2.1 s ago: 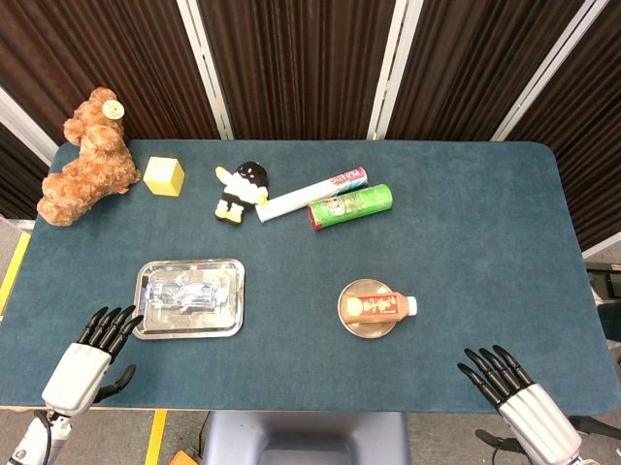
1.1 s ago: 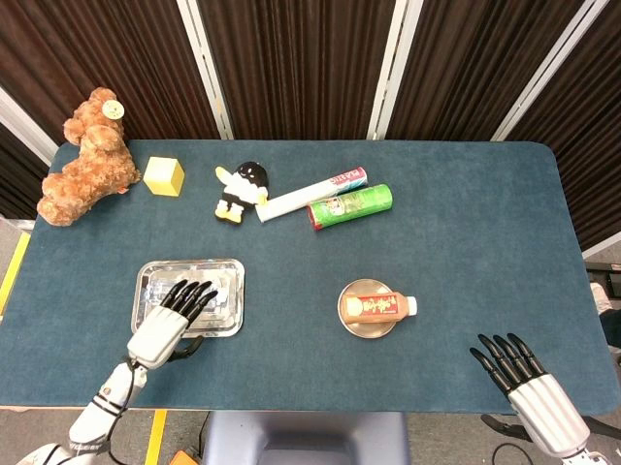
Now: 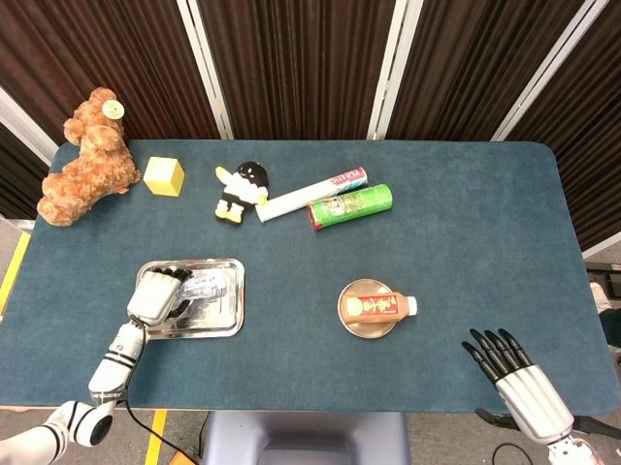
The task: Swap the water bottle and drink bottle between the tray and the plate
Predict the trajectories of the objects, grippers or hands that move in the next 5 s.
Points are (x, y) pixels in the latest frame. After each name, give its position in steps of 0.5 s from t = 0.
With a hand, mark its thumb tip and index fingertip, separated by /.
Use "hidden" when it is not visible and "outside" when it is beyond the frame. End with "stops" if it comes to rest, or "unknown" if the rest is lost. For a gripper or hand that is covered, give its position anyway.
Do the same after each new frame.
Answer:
clear water bottle: (188, 289) (240, 262) (298, 258) (313, 258) (312, 241) stops
brown drink bottle with red label: (378, 307) (378, 307) (378, 307) (378, 307) (378, 307) (378, 307) (379, 308) (380, 309) (373, 316) (336, 357) (306, 361)
round metal plate: (368, 308) (368, 308) (368, 308) (368, 308) (368, 308) (368, 308) (368, 310) (364, 312) (343, 306) stops
left robot hand: (188, 301)/(191, 273) (237, 276)/(246, 247) (293, 272)/(308, 242) (309, 273)/(324, 243) (290, 270)/(310, 233) (203, 304)/(217, 262) (123, 319)/(127, 274) (119, 317)/(123, 271) (118, 316)/(122, 270) stops
right robot hand: (475, 411)/(462, 343) (480, 402)/(468, 333) (485, 388)/(477, 320) (486, 386)/(479, 317) (472, 388)/(461, 320) (417, 366)/(399, 304) (376, 335)/(359, 283) (362, 326)/(354, 285) (353, 332)/(345, 292) (318, 375)/(301, 335) (291, 380)/(266, 336)

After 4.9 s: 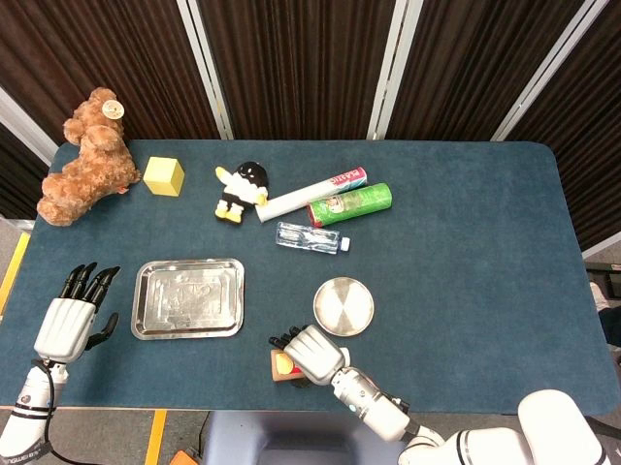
clear water bottle: (312, 238) (312, 238) (312, 238) (312, 238) (312, 238) (315, 243) (322, 268) (325, 274) (321, 268) (358, 301) (368, 321)
round metal plate: (343, 306) (343, 306) (343, 306) (343, 306) (343, 306) (343, 306) (343, 317) (348, 328) stops
green chip can: (350, 204) (350, 204) (350, 204) (350, 204) (348, 205) (348, 226) stops
left robot hand: (116, 314)/(119, 267) (116, 314)/(119, 267) (115, 312)/(118, 267) (113, 310)/(115, 264) (108, 307)/(110, 261) (106, 305)/(107, 261) (105, 305)/(106, 261) (105, 306)/(106, 261) (106, 307)/(108, 262) (114, 310)/(116, 264) (115, 311)/(118, 265)
right robot hand: (292, 382)/(270, 340) (292, 361)/(265, 311) (297, 322)/(278, 267) (299, 283)/(290, 229) (287, 264)/(284, 213) (282, 271)/(278, 220) (284, 270)/(286, 232) (287, 264)/(289, 232) (280, 261)/(279, 229) (316, 305)/(306, 272) (326, 331)/(314, 300)

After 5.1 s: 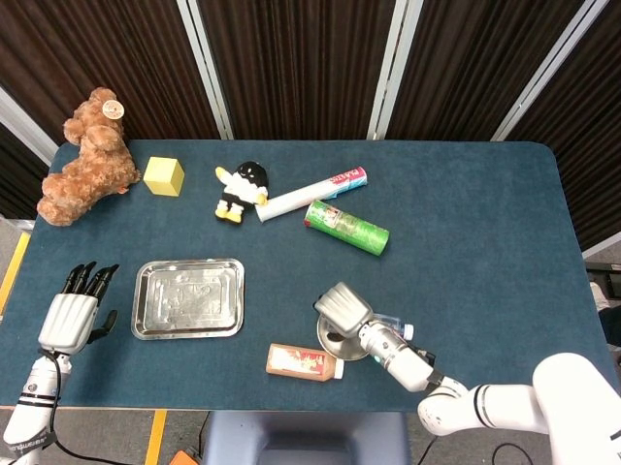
brown drink bottle with red label: (304, 362) (304, 362) (304, 362) (304, 362) (304, 362) (304, 362) (304, 362) (305, 360) (298, 345) (256, 306) (207, 278)
left robot hand: (115, 311)/(118, 265) (115, 312)/(118, 265) (115, 312)/(118, 265) (115, 311)/(117, 265) (178, 348)/(197, 304) (240, 387)/(272, 346) (270, 391)/(301, 354) (283, 382)/(311, 346) (279, 363)/(302, 327) (238, 325)/(259, 289) (194, 297)/(209, 262)
right robot hand: (328, 336)/(315, 306) (325, 339)/(311, 309) (330, 340)/(297, 290) (333, 342)/(300, 290) (424, 344)/(419, 278) (465, 357)/(467, 289) (464, 361)/(465, 292) (463, 361)/(463, 292) (462, 361)/(462, 293) stops

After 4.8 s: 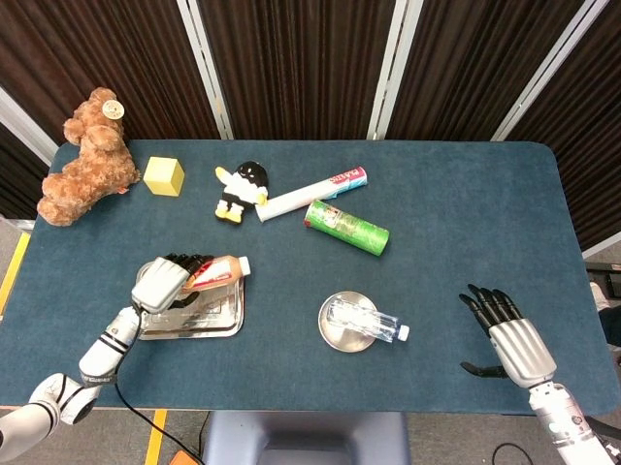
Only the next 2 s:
brown drink bottle with red label: (211, 274) (201, 285) stops
left robot hand: (198, 293)/(213, 258) (187, 303)/(202, 267) (178, 307)/(190, 265) (146, 322)/(152, 274) (107, 341)/(106, 290)
right robot hand: (461, 364)/(460, 295) (459, 366)/(457, 298) (461, 367)/(459, 299) (468, 369)/(467, 301) (475, 369)/(476, 302)

